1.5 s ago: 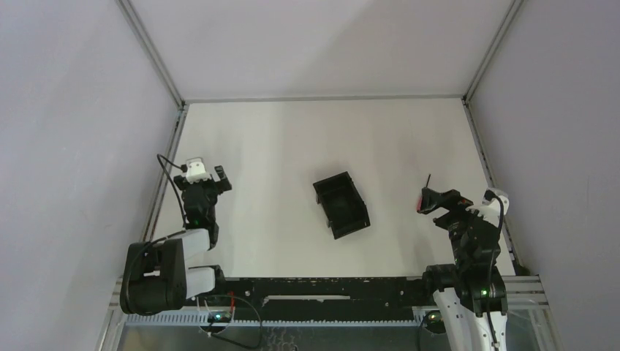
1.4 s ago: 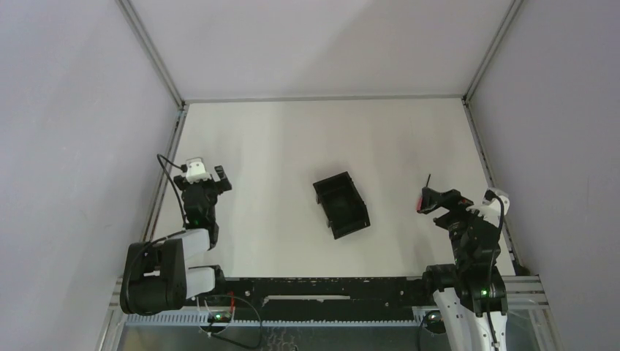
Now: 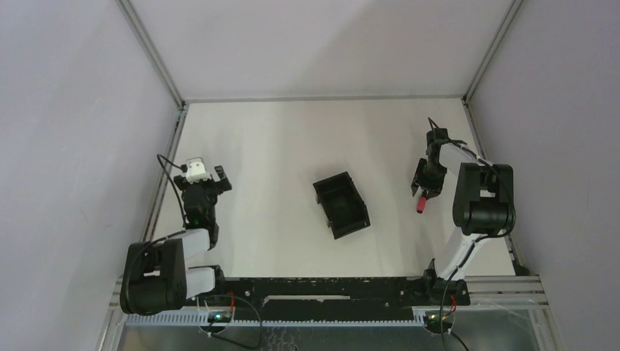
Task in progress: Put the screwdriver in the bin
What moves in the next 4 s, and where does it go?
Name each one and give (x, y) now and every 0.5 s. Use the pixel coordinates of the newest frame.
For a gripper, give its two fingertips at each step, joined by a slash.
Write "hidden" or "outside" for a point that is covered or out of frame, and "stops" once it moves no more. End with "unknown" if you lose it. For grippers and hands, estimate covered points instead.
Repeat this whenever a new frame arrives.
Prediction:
red-handled screwdriver: (423, 196) (432, 174) (421, 167) (385, 184) (349, 202) (340, 206) stops
right gripper: (415, 196)/(428, 199) (427, 173)/(435, 175) (418, 166)/(424, 166) (382, 183)/(387, 181) (345, 200)/(350, 196) (344, 198)/(353, 193) (357, 190)/(373, 184) (381, 194)/(399, 193) (397, 209)/(415, 215)

